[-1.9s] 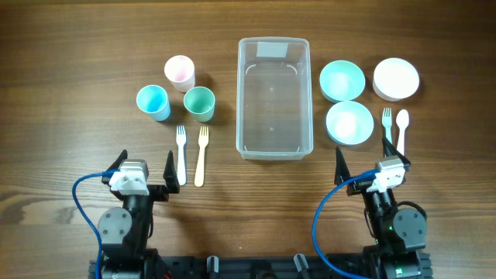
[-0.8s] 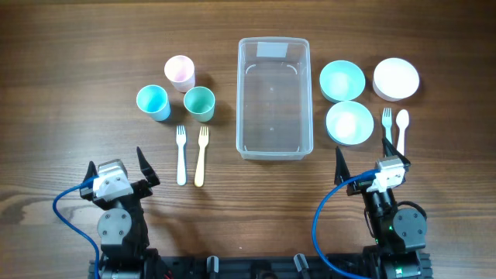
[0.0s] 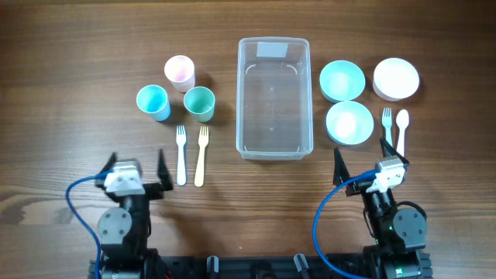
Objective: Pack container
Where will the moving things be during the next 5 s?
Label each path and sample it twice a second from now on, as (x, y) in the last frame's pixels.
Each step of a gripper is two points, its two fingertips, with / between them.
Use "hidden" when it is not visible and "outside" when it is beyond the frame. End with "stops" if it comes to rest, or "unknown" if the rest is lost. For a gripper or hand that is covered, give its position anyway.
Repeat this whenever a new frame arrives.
green bowl: (342, 81) (342, 81) (342, 81) (342, 81) (341, 81) (341, 81) (344, 72) (347, 62) (310, 62) (272, 69) (272, 74)
robot's left gripper: (116, 154)/(159, 150) (150, 154)/(187, 159) (119, 108)/(162, 101) (111, 119)/(151, 107) stops
robot's right gripper: (338, 148)/(380, 139) (326, 154)/(355, 152) (338, 80)/(381, 81) (348, 65)/(384, 72) (345, 81)/(372, 88) (348, 86)/(368, 92) (356, 90)/(361, 91) (367, 79)/(367, 80) (308, 52)/(308, 52) (290, 61)/(294, 60) (320, 33)/(332, 33)

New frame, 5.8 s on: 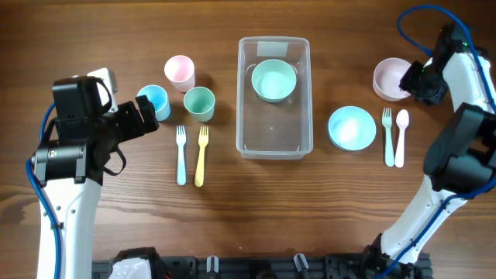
pale pink bowl: (394, 79) (392, 67) (327, 55) (279, 64) (273, 79) stops
light blue bowl: (352, 128) (352, 128) (352, 128) (352, 128) (352, 128) (352, 128) (349, 126) (340, 108) (324, 63) (289, 73) (275, 79)
robot's right gripper: (404, 90)/(415, 97) (410, 91)/(410, 91) (356, 46)/(356, 46) (293, 74)/(293, 74) (284, 66)/(304, 66) (365, 111)/(383, 118) (361, 143)/(367, 146) (362, 142)/(363, 143) (350, 66)/(350, 66) (291, 73)/(291, 73) (327, 39)/(358, 39)

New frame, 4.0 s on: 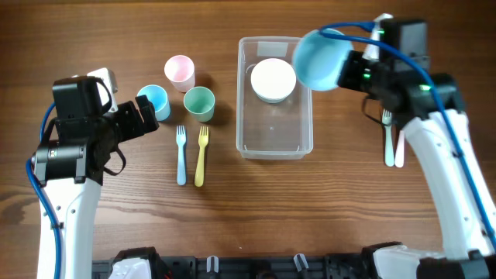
light blue bowl: (322, 60) (286, 74) (275, 79) stops
robot's left gripper: (110, 119)/(151, 107) (110, 119)/(151, 107) (110, 119)/(151, 107) (110, 119)/(151, 107) (111, 121)/(151, 109) (118, 104)/(153, 90) (177, 83)/(207, 81) (207, 96)/(234, 97) (217, 104)/(219, 104) (230, 90)/(230, 90) (280, 51)/(280, 51)
robot's right gripper: (342, 62)/(342, 62) (288, 73)/(294, 73) (340, 44)/(371, 46) (372, 113)/(399, 123) (374, 105)/(403, 116) (364, 109)/(395, 121) (362, 112)/(394, 125) stops

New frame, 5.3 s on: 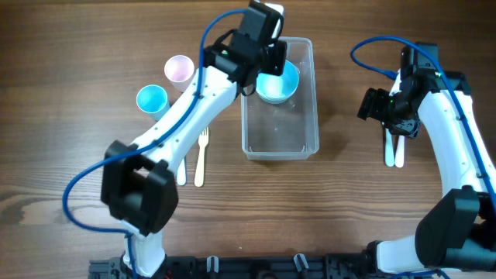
robot's left gripper: (276, 54)/(276, 54) (279, 41)/(279, 41) (287, 81)/(287, 81) (286, 87)/(286, 87) (302, 106)/(302, 107) (289, 108)/(316, 129) (278, 106)/(307, 125) (292, 91)/(323, 114) (267, 104)/(267, 104) (250, 112)/(250, 112) (233, 58)/(273, 70)
robot's right gripper: (362, 114)/(393, 127) (361, 114)/(392, 127) (361, 114)/(392, 127) (361, 114)/(392, 127) (360, 114)/(392, 127) (360, 114)/(392, 127) (380, 112)/(411, 131) stops

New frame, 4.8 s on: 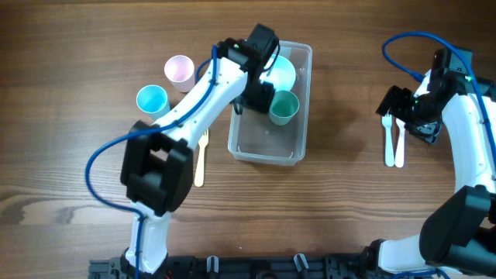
pink cup: (180, 74) (180, 74) (181, 75) (186, 78) hidden hidden (284, 105) stops
robot's left gripper: (242, 98)/(267, 107) (170, 51)/(201, 51) (185, 71)/(203, 71) (197, 83)/(197, 83) (273, 85)/(273, 85) (298, 105)/(298, 105) (286, 96)/(307, 106) (178, 70)/(196, 69) (167, 92)/(184, 89) (165, 94)/(182, 92) (172, 98)/(176, 98)

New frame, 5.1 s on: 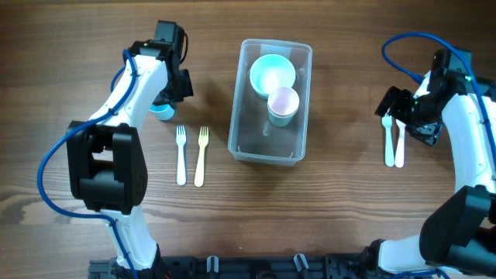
blue cup: (161, 103) hidden hidden hidden (284, 102) stops
yellow fork: (201, 156) (201, 156) (201, 156) (201, 156) (201, 156) (201, 156) (213, 142) (240, 109) hidden hidden (267, 145)
robot's left gripper: (174, 99)/(174, 98) (236, 80)/(236, 80) (295, 100)/(295, 100) (271, 84)/(296, 102) (178, 130)/(209, 127) (192, 155)/(213, 153) (201, 153)/(202, 153) (241, 106)/(242, 106) (274, 139)/(274, 141) (255, 101)/(274, 142) (159, 153)/(193, 142)

